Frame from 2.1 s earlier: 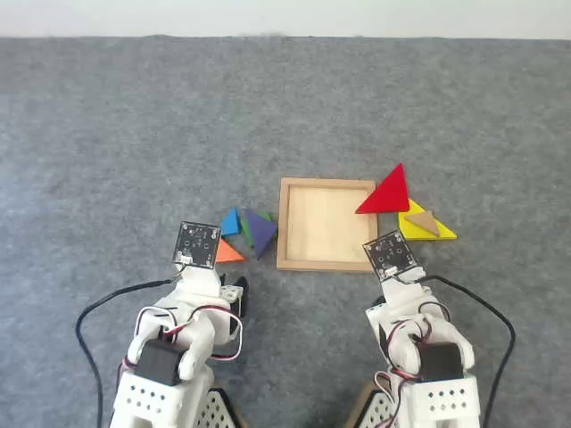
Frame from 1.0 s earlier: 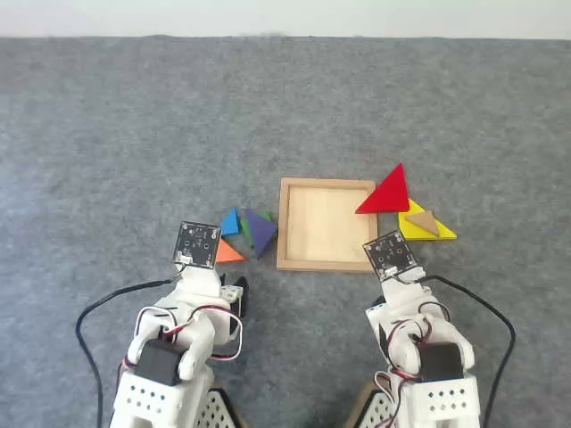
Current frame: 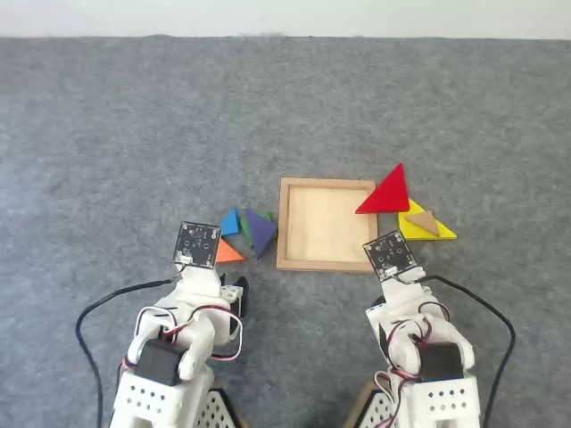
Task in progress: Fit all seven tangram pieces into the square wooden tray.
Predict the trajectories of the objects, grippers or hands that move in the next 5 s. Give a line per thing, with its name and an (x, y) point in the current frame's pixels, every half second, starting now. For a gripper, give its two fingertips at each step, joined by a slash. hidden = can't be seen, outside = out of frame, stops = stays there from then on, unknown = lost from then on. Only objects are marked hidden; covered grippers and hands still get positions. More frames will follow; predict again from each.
square wooden tray: (327, 225) (327, 225) (327, 225) (327, 225) (327, 225) (327, 225) (326, 226) (324, 228) (319, 231) (312, 234) (312, 234)
large red triangle: (388, 194) (388, 194) (388, 194) (388, 194) (388, 194) (388, 194) hidden hidden hidden (375, 219) hidden
purple triangle: (260, 232) (260, 232) (260, 232) (260, 232) (260, 232) (260, 232) (258, 233) (255, 234) (249, 237) (242, 241) (242, 241)
green square: (259, 229) (259, 229) (259, 229) (259, 229) (259, 229) (259, 229) (258, 229) (257, 229) (253, 230) (246, 233) (246, 233)
right gripper: (386, 292)/(395, 290) (388, 289)/(398, 286) (419, 275)/(429, 273) (440, 203)/(451, 202) (420, 180)/(431, 179) (390, 184)/(402, 182) (372, 190)/(385, 188) (363, 198)/(374, 196) (351, 207)/(362, 204) (367, 213)/(376, 210) (381, 216)/(391, 214)

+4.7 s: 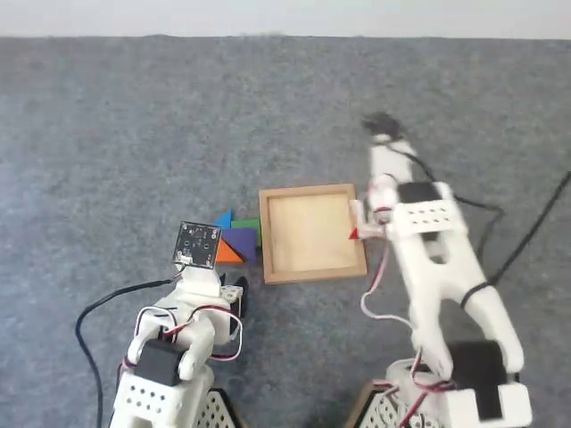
square wooden tray: (312, 234) (312, 234) (312, 234) (312, 234) (312, 234) (312, 234) (308, 235) (287, 243) (304, 243) (321, 242) (328, 242)
large red triangle: (378, 219) hidden hidden (323, 220) (316, 227) (309, 234) (304, 235) (282, 242) (298, 243) (313, 244) (308, 246)
purple triangle: (242, 241) (242, 241) (242, 241) (242, 241) (242, 241) (242, 241) (238, 242) (217, 249) stops
green square: (246, 233) (246, 233) (246, 233) (246, 233) (246, 233) (246, 233) (243, 234) (220, 238) stops
small blue triangle: (222, 224) (222, 224) (222, 224) (222, 224) (222, 224) (222, 224) (219, 225) (195, 228) stops
right gripper: (382, 214)/(392, 212) (380, 217)/(390, 215) (371, 217)/(380, 215) (334, 229)/(344, 225) (329, 234)/(338, 230) (352, 233)/(360, 229) (332, 235)/(341, 231) (311, 243)/(320, 238) (328, 235)/(337, 231) (344, 228)/(353, 225) (332, 229)/(341, 226)

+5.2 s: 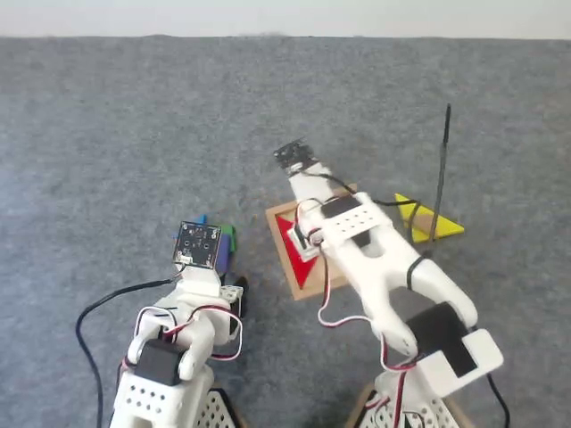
large yellow triangle: (426, 221) (426, 221) (426, 221) (426, 221) (426, 221) (426, 223) hidden hidden (423, 220) (393, 223) (391, 224)
right gripper: (319, 232)/(328, 228) (364, 210)/(373, 207) (379, 212)/(388, 208) (394, 214)/(403, 209) (406, 220)/(417, 212) (409, 242)/(426, 224) (415, 255)/(435, 228) (417, 254)/(436, 229) (420, 249)/(439, 226) (409, 229)/(418, 219) (438, 225)/(447, 218)

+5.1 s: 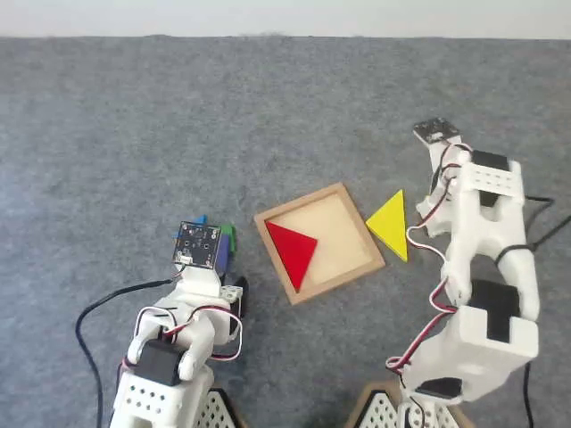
large yellow triangle: (391, 225) (391, 225) hidden (391, 225) hidden hidden (391, 225) (393, 222) (395, 220) (398, 218) (405, 217)
right gripper: (444, 224)/(452, 218) (381, 226)/(390, 219) (360, 249)/(369, 243) (362, 243)/(371, 238) (368, 223)/(378, 220) (374, 216)/(387, 213) (380, 210)/(395, 207) (378, 216)/(401, 210) (377, 223)/(407, 214) (376, 226)/(411, 215) (377, 219)/(412, 208)

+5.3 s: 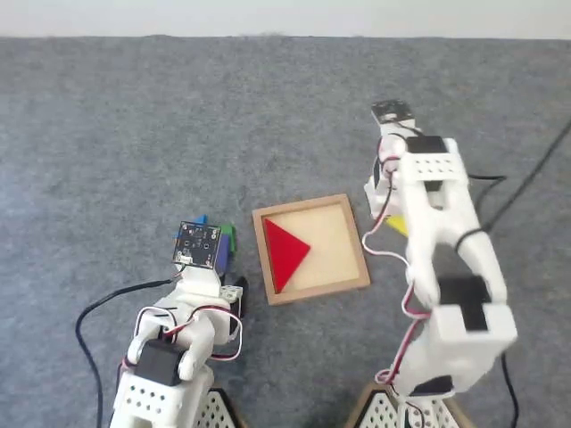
large yellow triangle: (410, 217) (406, 216) (406, 216) (406, 215) (407, 208) (307, 209) (294, 216) (295, 216) (294, 221) (294, 224) (302, 211)
right gripper: (378, 215)/(412, 204) (375, 220)/(409, 207) (374, 221)/(409, 208) (376, 220)/(410, 208) (377, 210)/(410, 198) (304, 222)/(324, 200) (303, 230)/(322, 207) (317, 229)/(333, 214) (316, 238)/(328, 228) (316, 242)/(327, 234) (330, 229)/(340, 223)

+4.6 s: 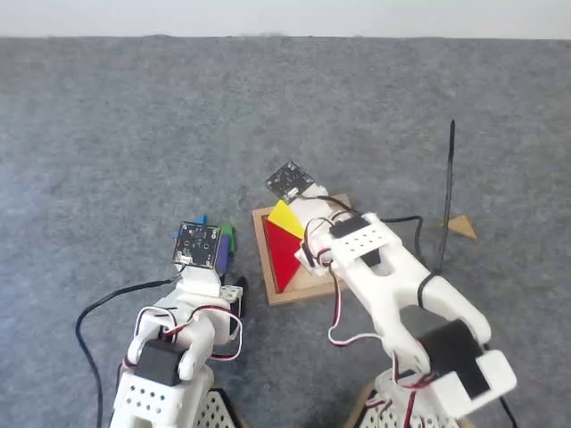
square wooden tray: (310, 249) (319, 247) (332, 243) stops
large red triangle: (285, 252) (293, 251) (306, 248) stops
large yellow triangle: (294, 224) (305, 209) (315, 204) (316, 204) (316, 205) (314, 206) (313, 211) (312, 212) (312, 215) stops
right gripper: (317, 243)/(327, 235) (334, 227)/(344, 221) (350, 215)/(360, 210) (352, 194)/(362, 191) (338, 175)/(348, 172) (315, 176)/(325, 172) (306, 183)/(316, 179) (308, 189)/(318, 185) (307, 206)/(318, 201) (317, 194)/(328, 189) (313, 198)/(323, 193)

